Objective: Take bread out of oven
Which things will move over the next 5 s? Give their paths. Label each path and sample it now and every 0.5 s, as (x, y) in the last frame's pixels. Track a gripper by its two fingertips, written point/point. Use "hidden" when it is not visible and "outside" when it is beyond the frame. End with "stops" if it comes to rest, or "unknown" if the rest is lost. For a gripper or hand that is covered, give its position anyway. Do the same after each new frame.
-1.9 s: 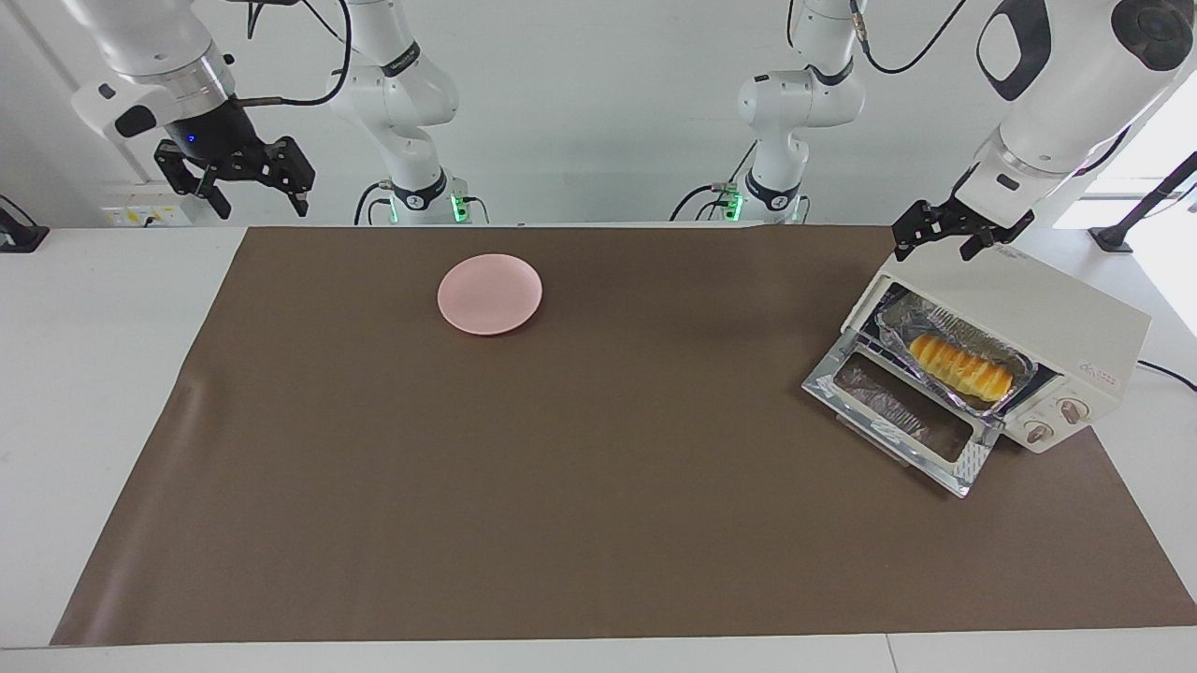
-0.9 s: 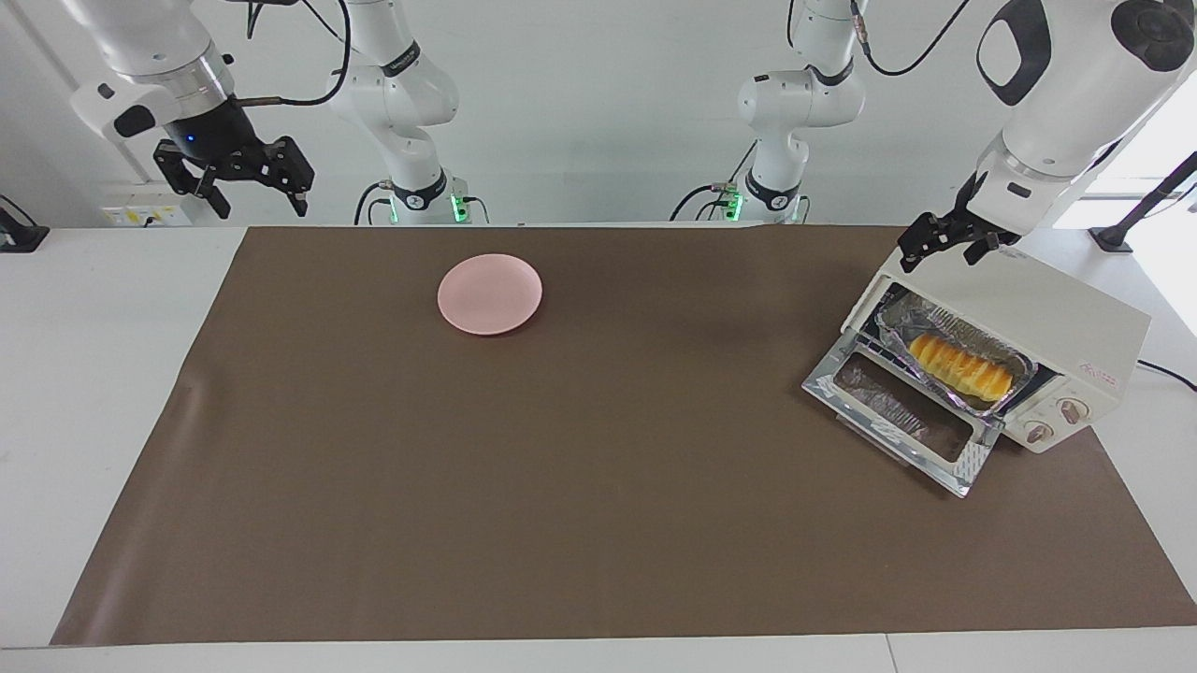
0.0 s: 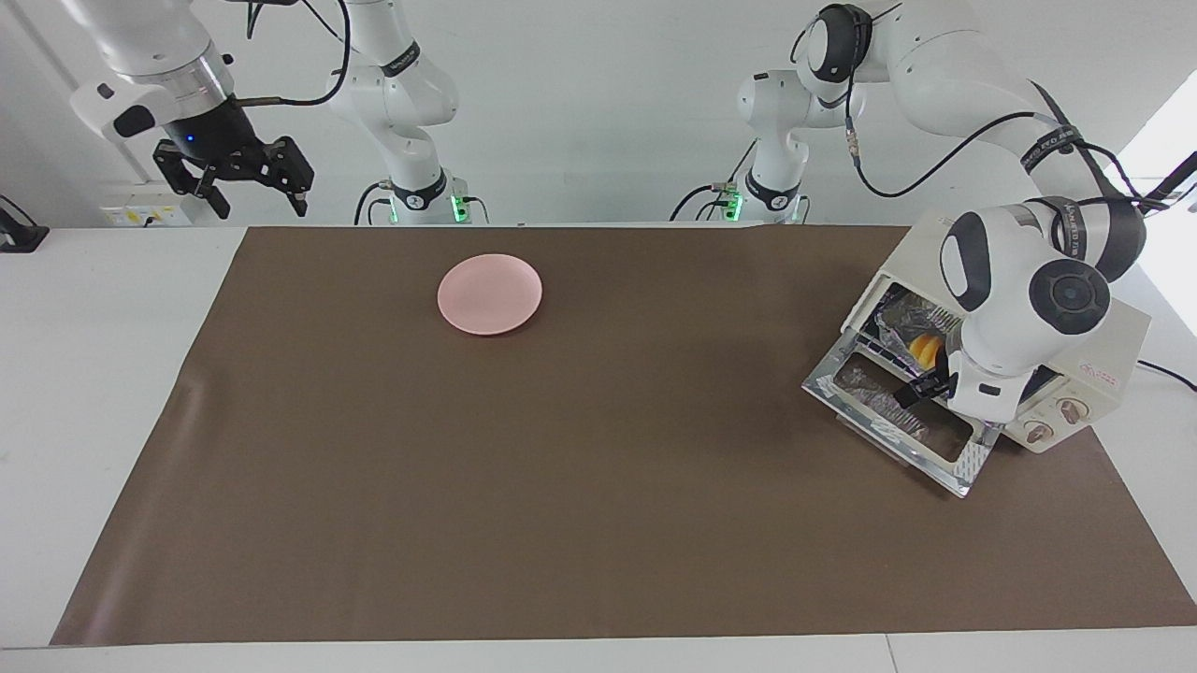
yellow ridged bread loaf: (961, 368) (961, 368) (958, 372) (924, 386) (804, 400) (687, 391) (661, 390) stops
aluminium foil tray: (954, 355) (954, 355) (951, 359) (920, 372) (805, 384) (692, 371) (667, 371) stops
robot's left gripper: (911, 401)/(961, 375) (897, 405)/(945, 379) (902, 390)/(924, 378) (895, 394)/(896, 393) (779, 402)/(781, 402) (641, 373)/(642, 373) (625, 377)/(642, 376) (715, 359)/(773, 346) (851, 340)/(907, 322) (926, 312)/(981, 299) (922, 287)/(977, 276)
robot's right gripper: (229, 213)/(300, 211) (229, 213)/(300, 211) (229, 213)/(300, 211) (229, 213)/(300, 211) (229, 213)/(300, 211) (219, 212)/(290, 211) (217, 212)/(288, 211) (228, 213)/(298, 212) (331, 249)/(398, 247) (480, 323)/(538, 321) (579, 364)/(632, 365)

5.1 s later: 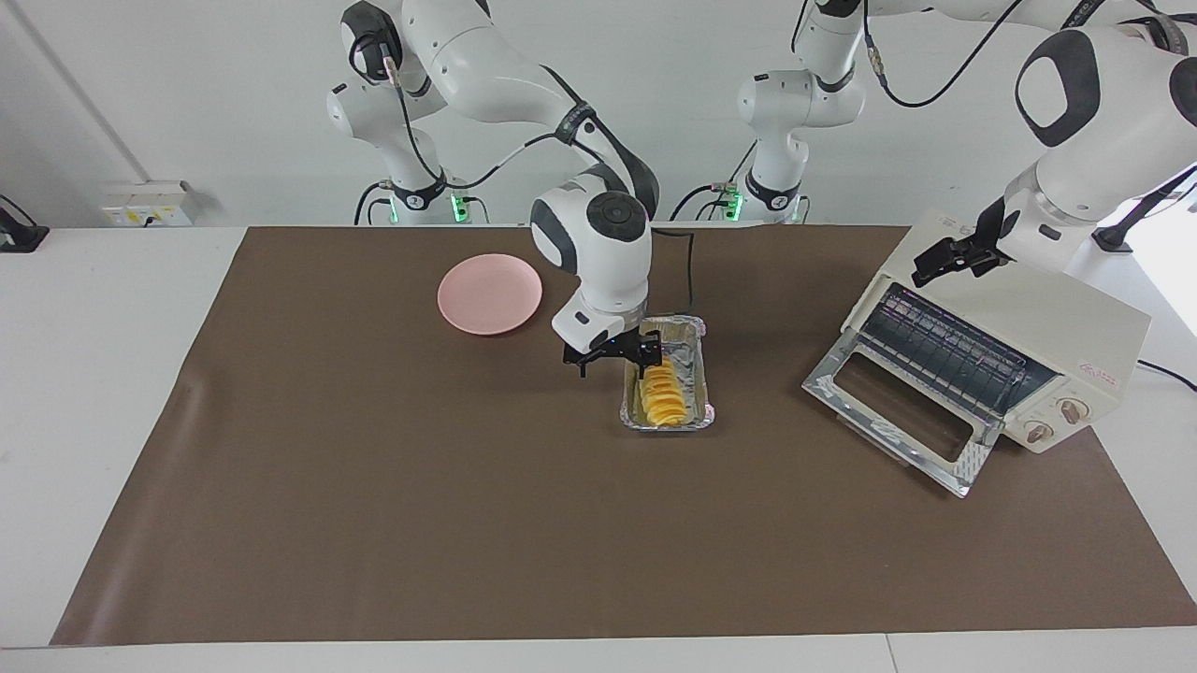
yellow ridged bread loaf: (660, 391) (660, 391) (660, 391) (657, 394) (632, 404) (558, 429) (488, 443) (470, 445) (442, 460) (453, 462) (462, 460)
aluminium foil tray: (666, 372) (666, 372) (666, 372) (663, 375) (640, 387) (565, 410) (494, 423) (476, 426) (447, 439) (457, 444) (465, 443)
robot's left gripper: (922, 281)/(977, 271) (917, 250)/(973, 242) (915, 253)/(973, 248) (913, 255)/(971, 251) (890, 258)/(951, 257) stops
robot's right gripper: (585, 374)/(638, 375) (590, 377)/(641, 379) (598, 378)/(637, 378) (625, 378)/(625, 378) (604, 391)/(604, 391) (527, 397)/(528, 397) (451, 421)/(451, 421) (430, 429)/(431, 429) (403, 441)/(403, 441) (421, 441)/(422, 441) (415, 439)/(439, 439)

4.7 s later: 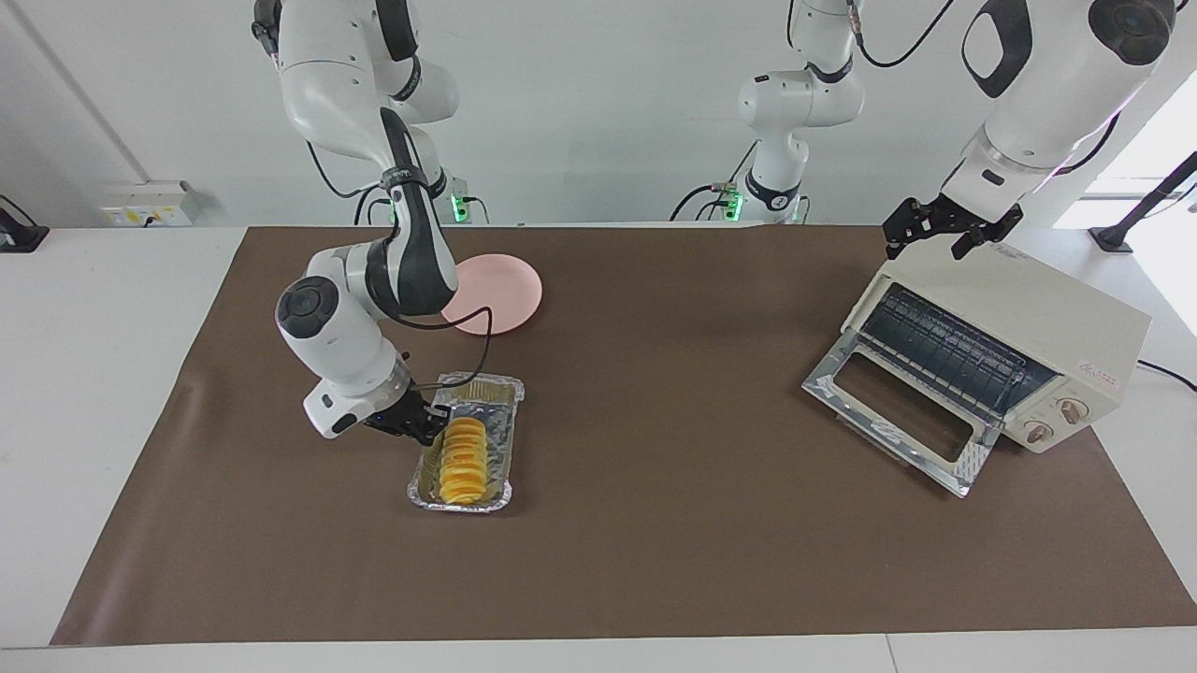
yellow ridged bread loaf: (462, 460) (462, 460) (462, 460) (462, 460) (462, 460) (458, 462) (450, 458) (446, 420) (468, 356) (505, 318) (499, 301)
robot's right gripper: (428, 440)/(430, 440) (403, 435)/(446, 436) (432, 426)/(490, 426) (427, 449)/(483, 451) (430, 465)/(486, 467) (447, 476)/(475, 477) (441, 472)/(448, 472) (441, 439)/(449, 439) (461, 351)/(469, 351) (509, 327)/(516, 327) (499, 313)/(505, 313)

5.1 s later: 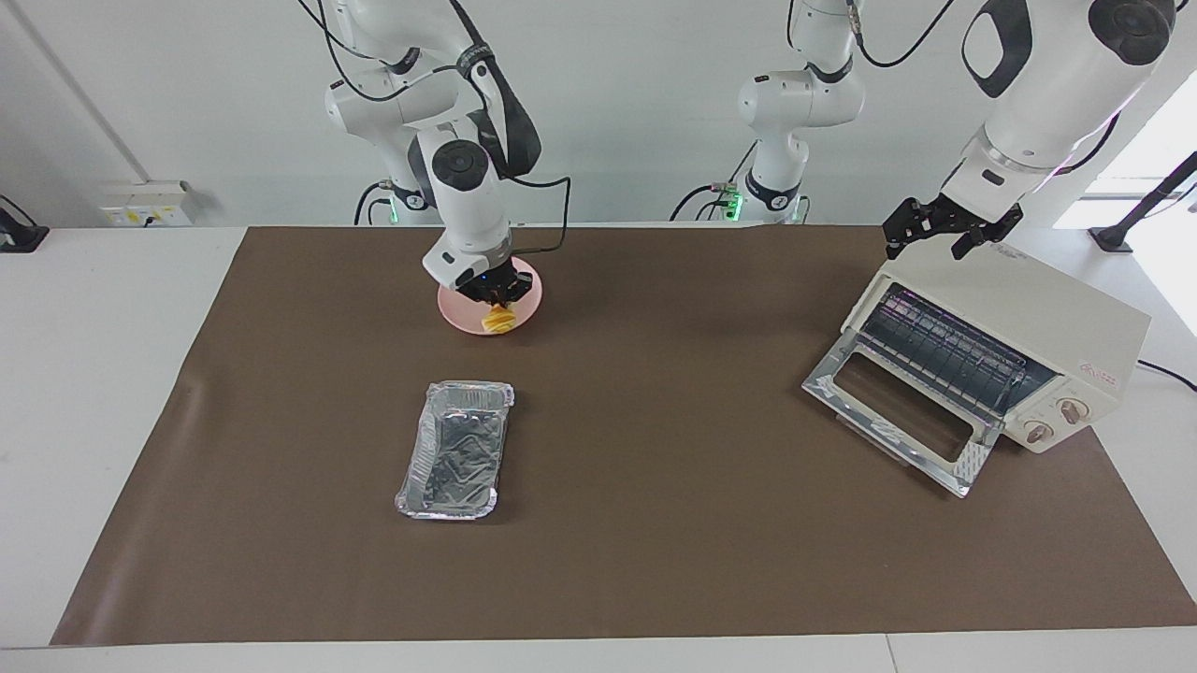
robot's right gripper: (497, 309)/(504, 309) (488, 291)/(495, 291) (489, 297)/(495, 296) (485, 298)/(497, 297) (480, 293)/(526, 290) (481, 292)/(532, 290) (436, 332)/(494, 330) (384, 344)/(445, 341) (267, 328)/(333, 325) (250, 253)/(316, 253) (242, 242)/(309, 242)

